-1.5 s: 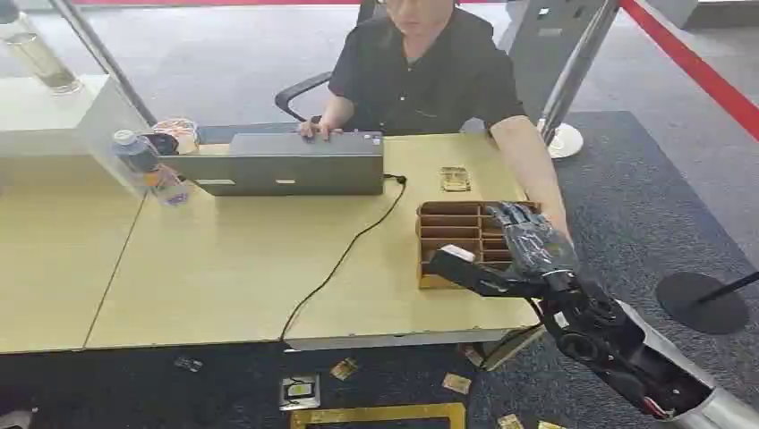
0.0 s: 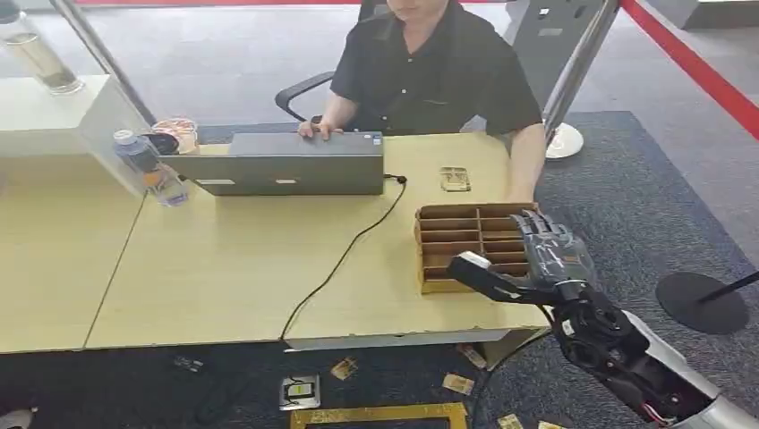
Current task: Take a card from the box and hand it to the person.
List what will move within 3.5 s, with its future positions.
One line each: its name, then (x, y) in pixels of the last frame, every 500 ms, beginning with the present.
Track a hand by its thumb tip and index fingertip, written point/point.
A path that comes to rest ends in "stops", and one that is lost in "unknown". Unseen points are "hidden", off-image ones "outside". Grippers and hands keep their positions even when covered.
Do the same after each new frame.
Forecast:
thin gold card: hidden hidden (518, 260) (519, 252) (521, 241) (520, 228) (504, 210) (492, 197)
five-fingered robot hand: (517, 276)/(512, 216) (519, 276)/(522, 218) (523, 270)/(526, 239) (526, 259)/(526, 244) (528, 246)/(528, 230) (526, 232)/(526, 216) (513, 215)/(511, 197) (503, 200)/(499, 182)
human hand on the right: (503, 204)/(509, 218) (428, 123)/(433, 138) (392, 118)/(395, 129) (391, 135)/(393, 143) (396, 132)/(397, 140) (407, 135)/(406, 143) (442, 163)/(434, 172) (471, 185)/(455, 196)

